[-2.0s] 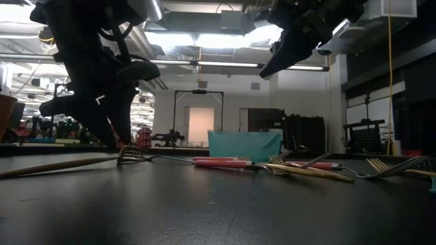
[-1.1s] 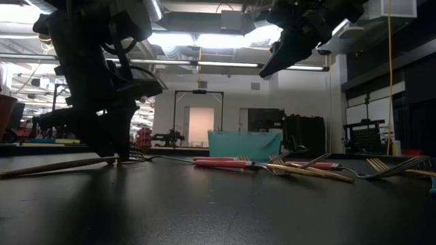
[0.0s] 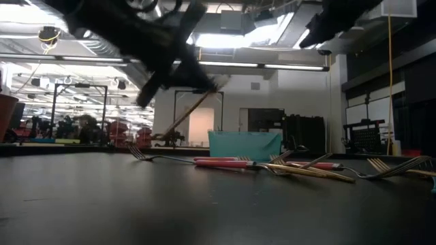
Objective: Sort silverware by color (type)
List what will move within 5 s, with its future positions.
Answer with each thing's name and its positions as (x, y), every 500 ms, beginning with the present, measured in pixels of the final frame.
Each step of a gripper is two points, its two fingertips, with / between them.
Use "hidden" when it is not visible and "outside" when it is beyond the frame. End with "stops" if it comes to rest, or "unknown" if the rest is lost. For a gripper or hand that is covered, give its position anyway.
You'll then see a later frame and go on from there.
gold fork: (193, 108) (228, 58) (232, 44) (232, 39) (232, 37) (232, 37) (232, 39) (232, 41) (247, 37) (309, 22) (383, 12)
left gripper: (212, 91)/(217, 88) (231, 38)/(234, 34) (235, 24)/(237, 20) (236, 20)/(237, 16) (236, 19)/(237, 15) (236, 19)/(237, 15) (236, 19)/(237, 15) (236, 21)/(238, 14) (238, 27)/(241, 11) (239, 29)/(243, 17) (239, 31)/(243, 20)
right gripper: (299, 45)/(302, 48) (276, 25)/(279, 23) (246, 28)/(250, 16) (235, 27)/(238, 14) (228, 25)/(231, 12) (227, 22)/(230, 13) (227, 19)/(230, 15) (228, 20)/(230, 16) (241, 22)/(243, 17) (254, 20)/(257, 16) outside

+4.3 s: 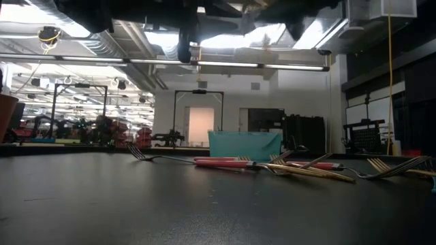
gold fork: (262, 29) (363, 15) hidden hidden hidden hidden hidden hidden hidden hidden hidden
left gripper: (238, 27)/(243, 15) (239, 31)/(243, 20) (240, 30)/(244, 19) (240, 30)/(244, 18) (240, 30)/(244, 18) (240, 30)/(244, 18) (239, 32)/(244, 20) (238, 34)/(243, 24) (238, 37)/(243, 27) (237, 41)/(243, 32) (237, 42)/(243, 33)

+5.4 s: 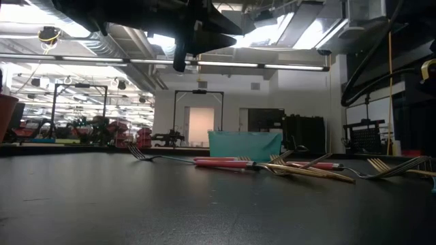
left gripper: (237, 42)/(243, 33) (237, 42)/(243, 33) (242, 46)/(248, 37) (247, 49)/(253, 41) (249, 50)/(255, 42) (249, 50)/(255, 42) (248, 52)/(254, 43) (242, 58)/(248, 49) (235, 63)/(242, 54) (222, 77)/(229, 68) (207, 88)/(213, 81)
right gripper: outside outside outside (367, 82)/(373, 84) (357, 76)/(363, 81) (342, 72)/(347, 82) (332, 91)/(340, 100) (334, 116)/(344, 125) (336, 142)/(348, 149) (337, 156)/(347, 162) (337, 163)/(345, 169)

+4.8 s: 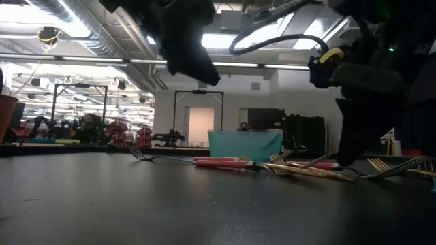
pink-handled fork: (350, 169) (346, 168) (342, 168) (336, 155) (286, 106) (210, 39) (202, 91) (183, 72) (166, 54) (164, 50) (164, 49)
pink-handled fork: (240, 165) (234, 165) (227, 166) stops
gold fork: (311, 170) (306, 170) (302, 171) stops
left gripper: (214, 86)/(220, 78) (197, 90)/(202, 84) (179, 95)/(184, 90) (168, 73)/(172, 69) (156, 54)/(159, 49) (139, 48)/(144, 42) (150, 63)/(163, 54) (176, 58)/(184, 47) (175, 58)/(184, 48) (171, 59)/(180, 48) (163, 60)/(171, 48)
right gripper: (337, 162)/(346, 167) (336, 166)/(345, 171) (336, 169)/(343, 175) (334, 158)/(340, 162) (290, 114)/(295, 118) (219, 56)/(224, 61) (215, 91)/(221, 99) (200, 75)/(205, 85) (185, 60)/(190, 69) (183, 56)/(187, 66) (183, 56)/(187, 65)

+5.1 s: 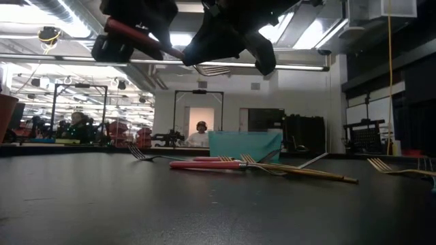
pink-handled fork: (163, 48) (163, 48) (163, 48) (160, 50) (92, 51) (42, 52) hidden hidden hidden hidden hidden
left gripper: (161, 60)/(170, 48) (159, 59)/(164, 49) (159, 59)/(163, 49) (154, 61)/(159, 51) (74, 40)/(79, 33) (15, 24)/(20, 19) outside outside outside outside outside
right gripper: (183, 56)/(187, 65) (183, 56)/(187, 65) (183, 55)/(187, 65) (185, 43)/(190, 56) (206, 37)/(214, 48) (222, 34)/(231, 43) (221, 34)/(230, 43) (221, 34)/(230, 43) (221, 34)/(230, 43) (224, 37)/(233, 45) (240, 50)/(248, 55)

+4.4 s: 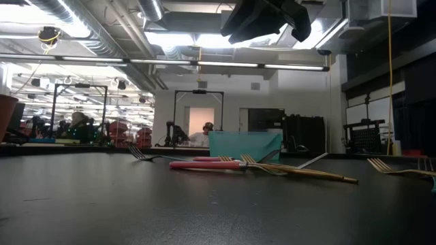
gold fork: (410, 171) (410, 171) (410, 171) (410, 171) (410, 171) (410, 171) (410, 171) (410, 171) (408, 171) (405, 171) (399, 168)
blue-handled fork: (432, 179) (432, 179) (432, 179) (432, 179) (432, 179) (432, 179) (432, 179) (432, 179) (423, 181) stops
left gripper: outside outside outside (98, 27)/(106, 10) (120, 33)/(127, 18) (142, 39)/(148, 25) (151, 42)/(156, 29) stops
right gripper: (221, 34)/(230, 43) (236, 47)/(245, 53) (252, 60)/(260, 63) (273, 77)/(281, 78) (318, 107)/(328, 108) (364, 138)/(375, 139) (393, 160)/(408, 161) (398, 165)/(413, 166) (401, 179)/(416, 177) (402, 182)/(415, 180) (398, 178)/(408, 177)

